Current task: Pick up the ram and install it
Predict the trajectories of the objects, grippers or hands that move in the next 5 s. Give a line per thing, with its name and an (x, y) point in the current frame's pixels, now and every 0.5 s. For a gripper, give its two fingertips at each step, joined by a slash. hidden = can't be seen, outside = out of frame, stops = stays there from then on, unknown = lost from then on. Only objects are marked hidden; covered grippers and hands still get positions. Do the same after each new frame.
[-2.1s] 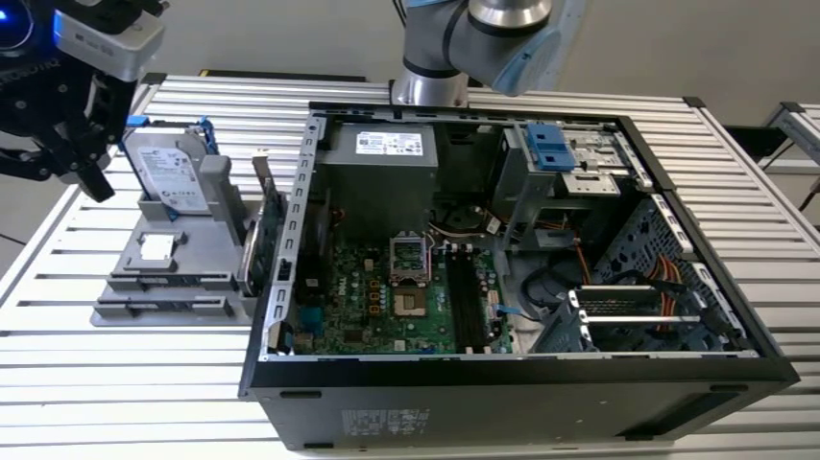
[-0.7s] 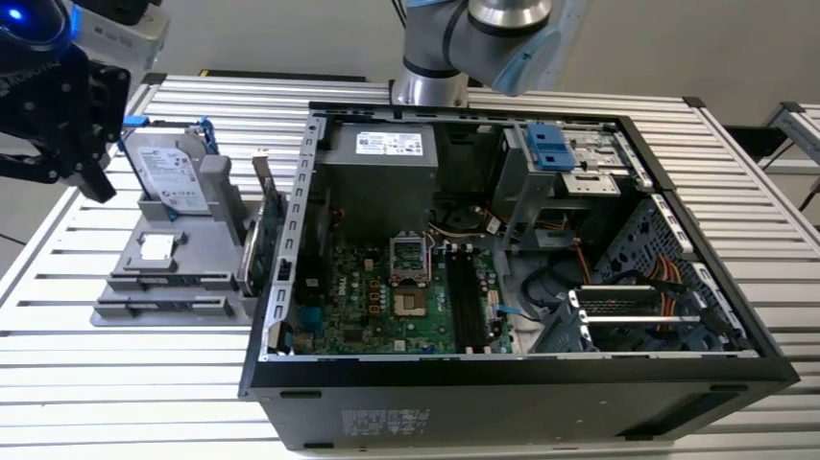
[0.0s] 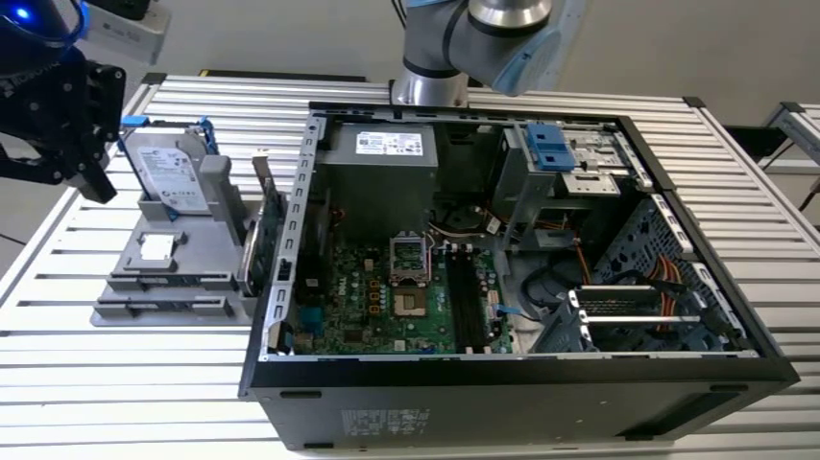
gripper: (102, 195)/(102, 195) (102, 196)/(102, 196) (102, 196)/(102, 196) (102, 197)/(102, 197) (102, 197)/(102, 197) (103, 197)/(103, 197) (103, 198)/(103, 198) (103, 198)/(103, 198) (103, 198)/(103, 198) (103, 198)/(103, 198) (114, 153)/(74, 226)

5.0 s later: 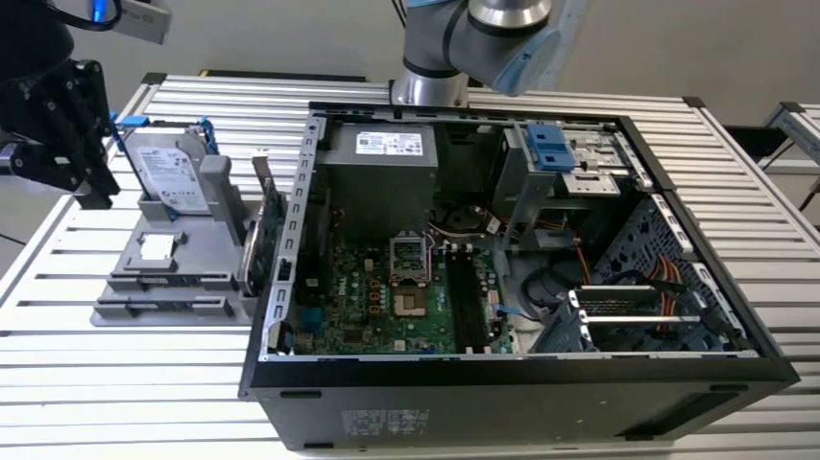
gripper: (114, 153)/(74, 226) (114, 153)/(74, 226) (115, 154)/(75, 227) (116, 156)/(77, 229) (117, 159)/(79, 231) (119, 162)/(81, 234) (121, 164)/(84, 236) (124, 167)/(87, 239) (126, 170)/(90, 241) (128, 172)/(92, 243) (130, 174)/(95, 245)

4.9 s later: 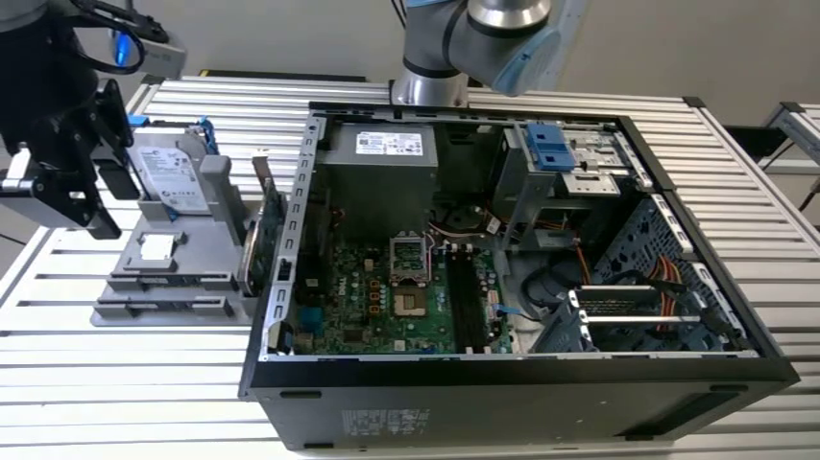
gripper: (129, 174)/(94, 245) (132, 177)/(97, 247) (134, 180)/(100, 250) (135, 182)/(102, 253) (136, 185)/(104, 255) (138, 188)/(106, 258) (141, 191)/(109, 261) (143, 195)/(113, 264) (145, 198)/(116, 267) (147, 201)/(118, 270) (149, 204)/(121, 273)

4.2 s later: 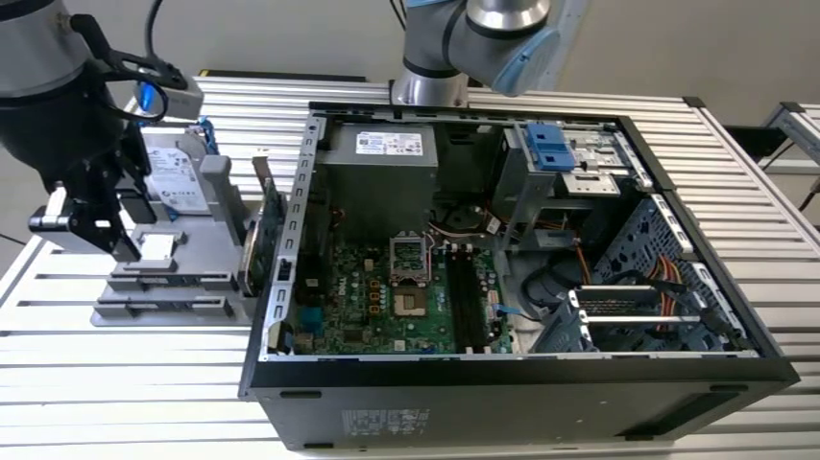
gripper: (146, 200)/(117, 268) (148, 202)/(119, 271) (150, 206)/(122, 274) (153, 211)/(125, 279) (156, 215)/(129, 283) (158, 219)/(131, 287) (159, 223)/(133, 291) (160, 228)/(135, 296) (161, 235)/(136, 303) (162, 239)/(138, 307) (164, 242)/(140, 310)

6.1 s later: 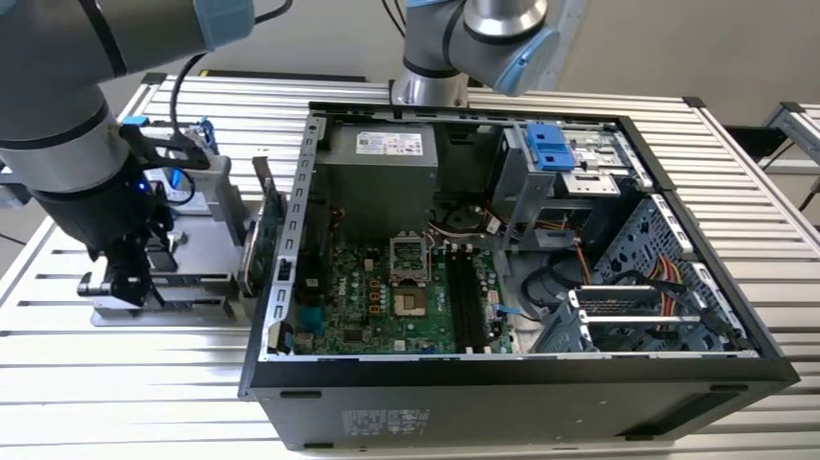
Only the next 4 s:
gripper: (168, 250)/(144, 317) (168, 252)/(144, 319) (168, 256)/(144, 322) (170, 259)/(147, 325) (172, 262)/(150, 328) stops

